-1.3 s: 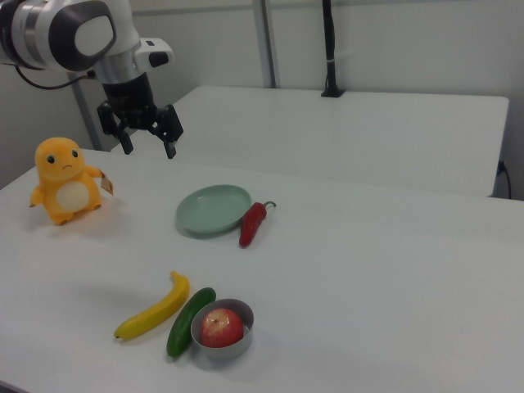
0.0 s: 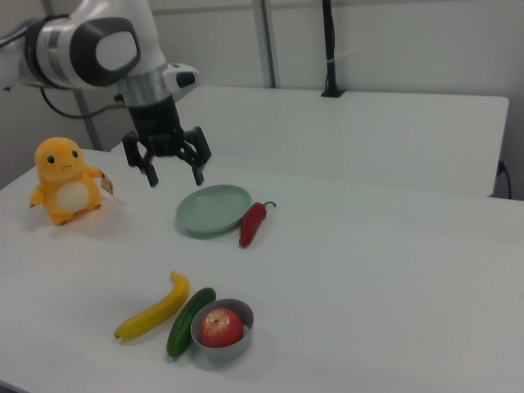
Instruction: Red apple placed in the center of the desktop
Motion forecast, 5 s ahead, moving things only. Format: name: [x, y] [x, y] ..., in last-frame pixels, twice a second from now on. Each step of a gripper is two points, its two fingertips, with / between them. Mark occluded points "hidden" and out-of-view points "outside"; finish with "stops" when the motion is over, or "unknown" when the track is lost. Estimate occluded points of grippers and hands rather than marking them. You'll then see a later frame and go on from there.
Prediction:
red apple: [222, 330] [222, 330] [222, 330] [222, 330] [222, 330] [221, 328] [214, 304] [207, 280] [199, 253] [188, 225] [191, 233]
gripper: [192, 186]/[150, 187] [212, 242]/[165, 247] [231, 286]/[185, 293] [232, 308]/[185, 319] [236, 317]/[189, 331] [232, 326]/[195, 338] [230, 328]/[196, 339] [224, 302]/[188, 312] [202, 235]/[167, 242] [189, 219]/[158, 222] [202, 238]/[174, 240]

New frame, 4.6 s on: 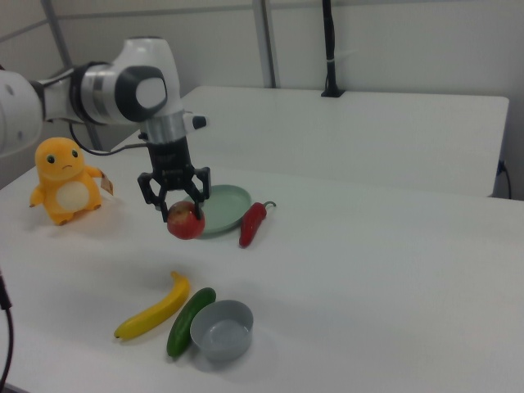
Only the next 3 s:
red apple: [186, 220] [192, 235] [197, 243] stops
gripper: [192, 221]/[162, 223] [202, 241]/[174, 243] [201, 243]/[172, 245] [206, 237]/[168, 240] [193, 199]/[155, 201] [150, 157]/[111, 156] [142, 150]/[104, 140]

